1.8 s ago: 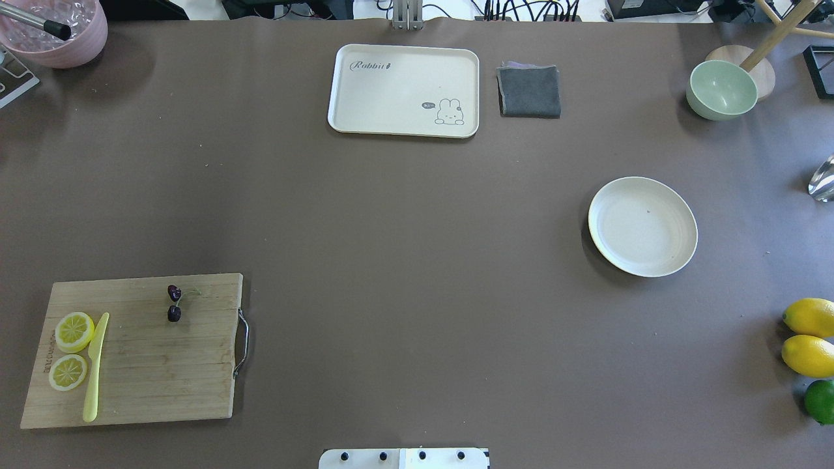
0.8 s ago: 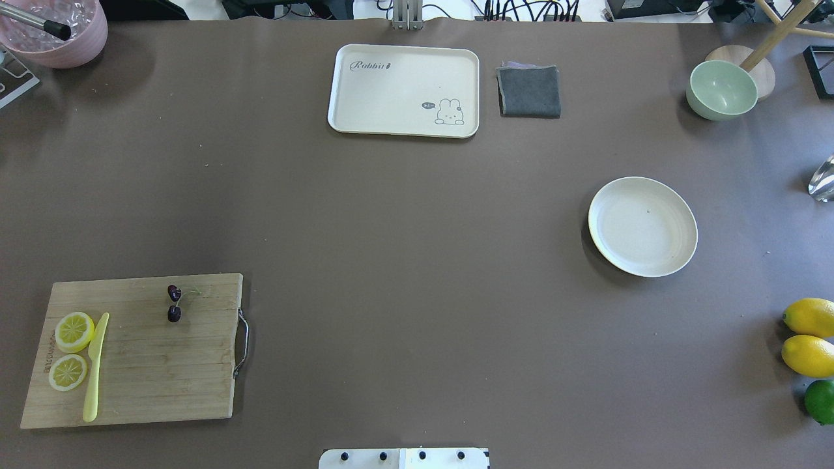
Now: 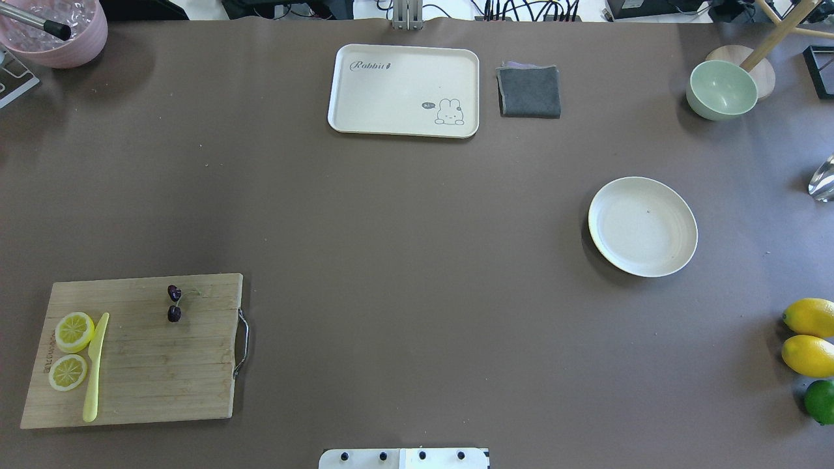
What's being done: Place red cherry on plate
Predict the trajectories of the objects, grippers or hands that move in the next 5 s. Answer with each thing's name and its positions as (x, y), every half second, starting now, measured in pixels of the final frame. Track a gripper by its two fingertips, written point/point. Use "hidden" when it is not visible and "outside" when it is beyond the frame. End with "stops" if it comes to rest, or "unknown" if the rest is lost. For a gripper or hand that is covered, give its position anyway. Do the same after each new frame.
round white plate: (642, 227) (642, 227) (642, 227) (642, 227) (642, 227) (642, 227) (642, 227) (642, 227) (642, 227) (642, 227) (621, 219)
robot's right gripper: outside outside outside outside outside outside (776, 146)/(818, 137) (714, 185)/(750, 169) (675, 208)/(710, 192) (672, 215)/(704, 205) (678, 211)/(683, 210)

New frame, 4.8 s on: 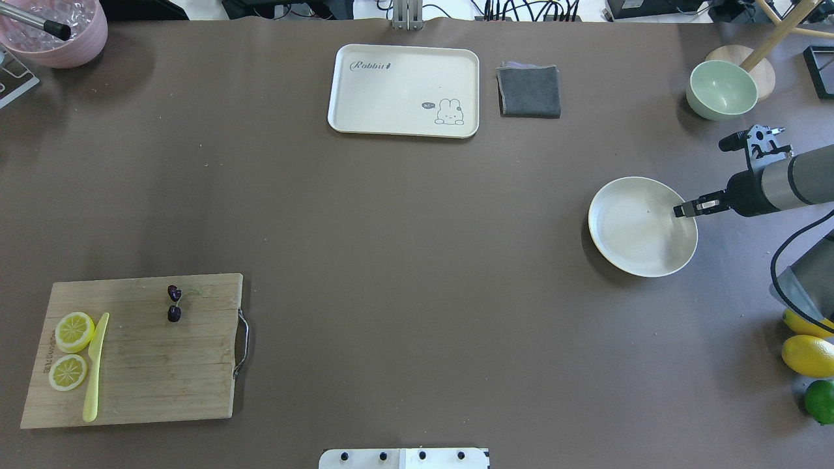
round white plate: (642, 227) (582, 206) (522, 186) (462, 166) (390, 207) (398, 223) (410, 230) stops
robot's left gripper: outside outside outside outside outside outside outside outside (13, 130)/(61, 129) (101, 200)/(151, 193) (142, 264)/(194, 255)
robot's right gripper: (676, 212)/(686, 209) (679, 203)/(682, 202) (654, 161)/(655, 161) (517, 160)/(519, 160) (435, 203)/(438, 203) (447, 220)/(449, 220) (461, 223)/(467, 223) (452, 206)/(491, 214) (489, 159)/(535, 171) (536, 134)/(582, 144) (544, 132)/(590, 141)

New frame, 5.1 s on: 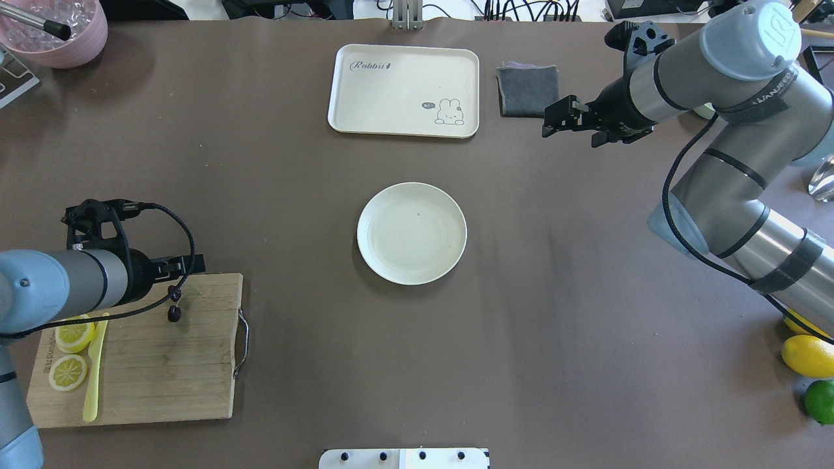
pair of dark red cherries: (176, 302) (176, 302) (176, 302) (177, 302) (178, 301) (185, 271) (217, 221) (314, 179) (346, 197) (378, 215) (407, 231)
robot's left gripper: (147, 271)/(198, 263) (153, 288)/(204, 281) (153, 289)/(200, 284) (162, 288)/(193, 285) (176, 286)/(182, 285) (166, 260)/(171, 259) (212, 199)/(217, 198) (310, 160)/(315, 158) (390, 192)/(395, 191) (406, 213)/(410, 212) (371, 218)/(407, 209)

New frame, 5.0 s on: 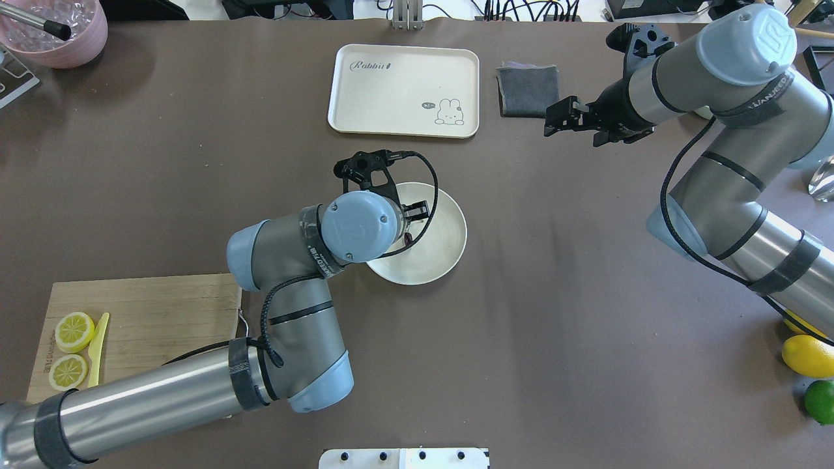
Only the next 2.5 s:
robot's left gripper: (375, 220)/(408, 212) (281, 139)/(332, 132) (91, 30)/(151, 39) outside/(11, 59) outside outside
robot's right gripper: (548, 131)/(593, 140) (588, 118)/(635, 126) (722, 106)/(777, 99) outside outside outside

